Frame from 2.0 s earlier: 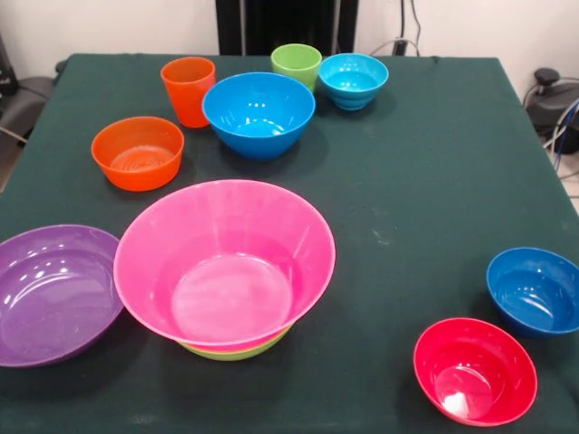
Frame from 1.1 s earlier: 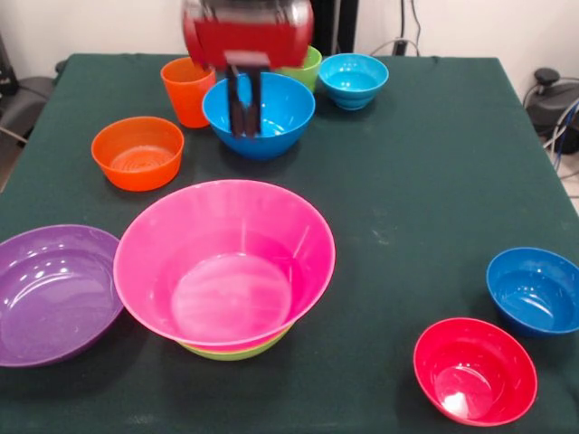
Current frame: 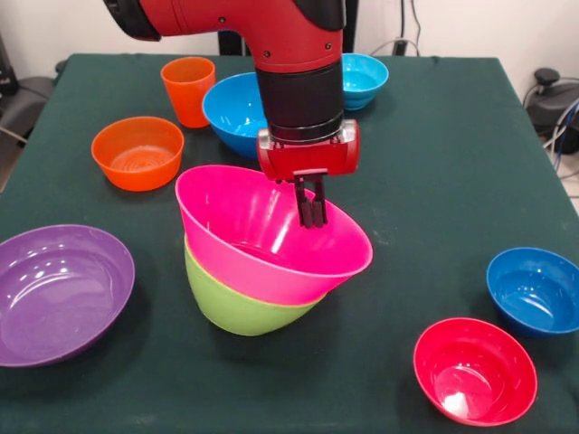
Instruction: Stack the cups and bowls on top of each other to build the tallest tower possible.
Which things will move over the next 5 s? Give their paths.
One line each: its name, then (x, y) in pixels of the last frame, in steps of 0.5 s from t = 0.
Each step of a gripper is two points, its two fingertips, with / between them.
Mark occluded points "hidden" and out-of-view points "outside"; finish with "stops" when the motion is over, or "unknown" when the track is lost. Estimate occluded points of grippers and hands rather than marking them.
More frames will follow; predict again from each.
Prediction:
large pink bowl: (269, 235) (265, 237) (301, 222) (348, 249) (332, 298) (317, 318) (315, 316) (325, 279) (320, 342) (305, 363) (305, 363)
light green bowl: (257, 276) (254, 278) (275, 257) (314, 289) (295, 342) (277, 360) (278, 360) (292, 388) hidden hidden hidden
small red bowl: (475, 372) (475, 372) (475, 372) (476, 374) (481, 387) (481, 391) (481, 391) (481, 391) (480, 387) (485, 395) (485, 395)
gripper: (319, 225)/(319, 225) (320, 224)/(320, 224) (319, 236)/(319, 236) (360, 282)/(360, 282) (342, 331)/(342, 331) (334, 343)/(334, 343) (331, 335)/(331, 335) (301, 267)/(301, 267) (286, 231)/(286, 231) (296, 231)/(296, 231) (307, 233)/(307, 233)

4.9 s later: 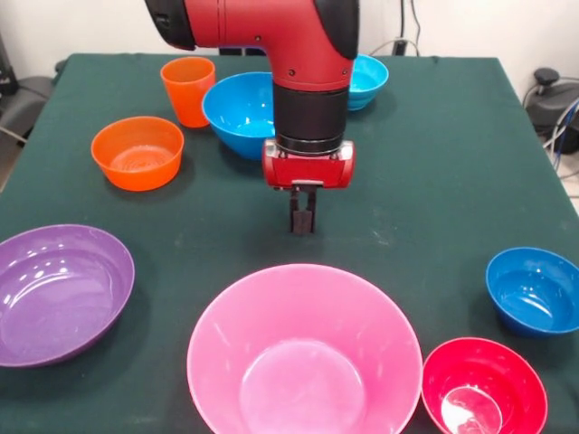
gripper: (306, 233)/(306, 233) (306, 196)/(306, 196) (305, 186)/(305, 186) (274, 198)/(274, 198) (268, 186)/(268, 186) (277, 169)/(268, 168) (292, 159)/(260, 156) (287, 167)/(254, 162) (279, 204)/(244, 196) (273, 258)/(236, 250) (291, 252)/(256, 246)

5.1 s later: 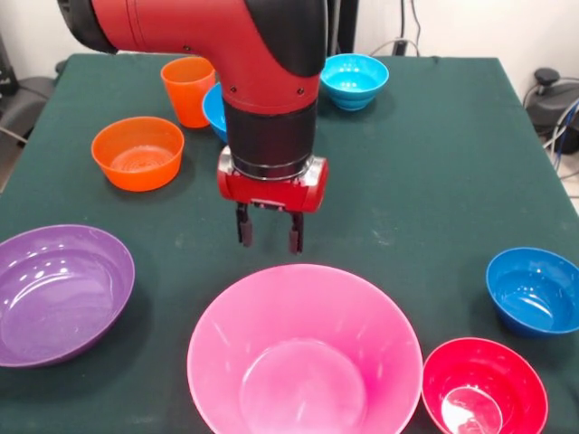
gripper: (292, 252)/(256, 245) (314, 214)/(279, 210) (327, 132)/(289, 127) (321, 85)/(281, 78) (322, 76)/(282, 70) (330, 77)/(292, 73) (328, 116)/(291, 112) (318, 146)/(282, 141) (313, 141)/(274, 136) (308, 144)/(267, 137) (303, 183)/(260, 175)

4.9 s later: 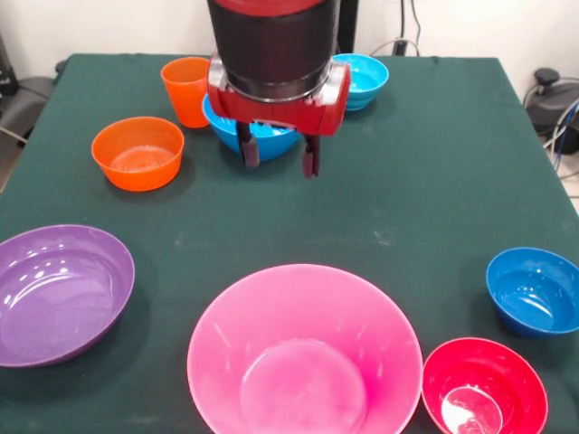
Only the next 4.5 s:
large pink bowl: (305, 363) (305, 363) (305, 363) (305, 363) (305, 363) (305, 363) (305, 363) (310, 360) (339, 342) (365, 347)
small red bowl: (485, 395) (485, 395) (485, 395) (485, 395) (485, 395) (485, 395) (485, 395) (485, 395) (493, 397) (514, 424)
gripper: (306, 176)/(262, 168) (302, 213)/(258, 206) (274, 298)/(227, 294) (281, 311)/(235, 310) (298, 317)/(255, 318) (300, 318)/(259, 320) (311, 315)/(270, 318) (360, 309)/(320, 314) (366, 335)/(328, 340) (381, 357)/(343, 363)

